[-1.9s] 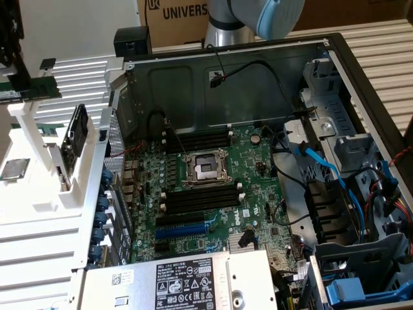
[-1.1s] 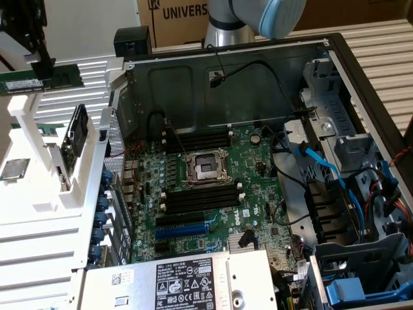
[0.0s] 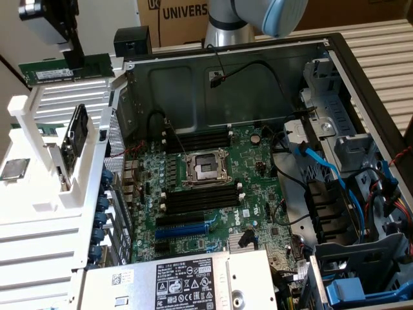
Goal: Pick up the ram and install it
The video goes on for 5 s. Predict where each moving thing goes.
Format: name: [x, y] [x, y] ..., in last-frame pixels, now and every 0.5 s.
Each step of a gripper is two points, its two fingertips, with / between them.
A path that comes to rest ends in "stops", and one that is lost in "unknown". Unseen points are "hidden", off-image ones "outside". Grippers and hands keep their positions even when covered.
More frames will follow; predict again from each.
green RAM stick: [66, 69] [77, 67] [90, 66] [103, 65] [115, 63] [128, 62] [138, 61] [154, 61] [168, 63] [178, 69] [182, 75]
black robot gripper: [75, 69]/[76, 66] [88, 67]/[88, 63] [100, 65]/[101, 62] [113, 64]/[114, 61] [126, 63]/[126, 59] [139, 61]/[139, 58] [149, 61]/[149, 58] [165, 61]/[165, 57] [180, 63]/[180, 60] [190, 69]/[190, 65] [193, 75]/[193, 71]

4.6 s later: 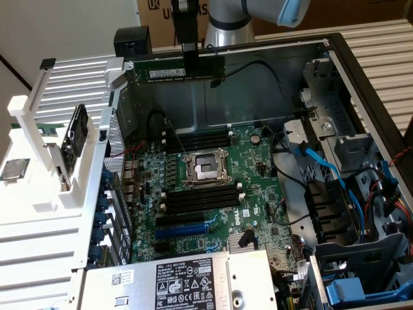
green RAM stick: [180, 70] [182, 76] [184, 82] [187, 88] [187, 89] [187, 90] [188, 94] [188, 97] [188, 101] [189, 105] [189, 110]
black robot gripper: [192, 70]/[192, 67] [194, 76]/[194, 73] [196, 82]/[196, 79] [198, 88]/[198, 85] [199, 89]/[199, 86] [199, 90]/[199, 87] [199, 94]/[199, 90] [200, 97]/[200, 94] [200, 101]/[200, 98] [200, 105]/[200, 101] [200, 110]/[200, 107]

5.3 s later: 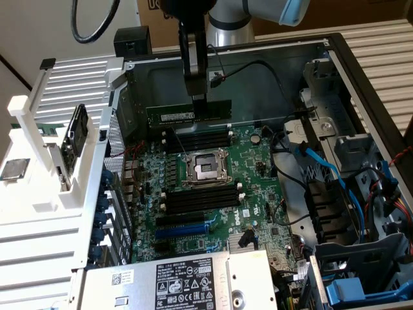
green RAM stick: [190, 114] [189, 116] [189, 119] [190, 123] [190, 131] [191, 135] [193, 138] [197, 141] [198, 144] [198, 149] [198, 154]
black robot gripper: [201, 114]/[201, 110] [201, 115]/[201, 112] [201, 118]/[201, 115] [201, 123]/[201, 120] [201, 131]/[201, 128] [202, 135]/[202, 132] [205, 138]/[205, 135] [208, 141]/[208, 138] [209, 144]/[209, 141] [209, 149]/[209, 146] [209, 154]/[209, 151]

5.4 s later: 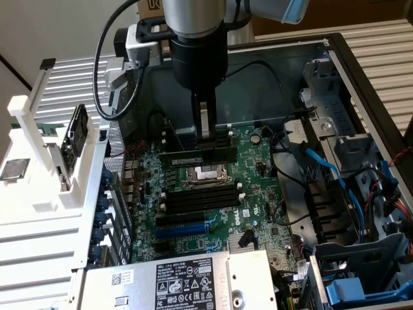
green RAM stick: [199, 158] [200, 162] [200, 165] [201, 168] [202, 172] [202, 174] [201, 175] [201, 176] [201, 178] [201, 180] [201, 182]
black robot gripper: [208, 158]/[208, 155] [209, 162]/[209, 158] [210, 165]/[210, 162] [211, 168]/[210, 165] [211, 172]/[211, 169] [212, 174]/[211, 170] [211, 175]/[211, 171] [211, 175]/[210, 172] [211, 178]/[210, 175] [211, 181]/[211, 178] [212, 182]/[211, 179]

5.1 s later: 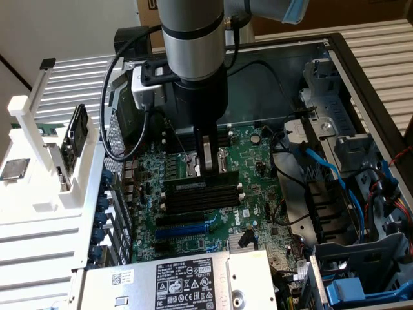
green RAM stick: [201, 183] [202, 184] [202, 184] [202, 185] [202, 186] [202, 187] [202, 188] [201, 189] stops
black robot gripper: [212, 183]/[211, 180] [212, 184]/[211, 180] [213, 184]/[212, 181] [213, 185]/[212, 182] [213, 186]/[212, 183] [212, 188]/[212, 184] [212, 189]/[211, 186] stops

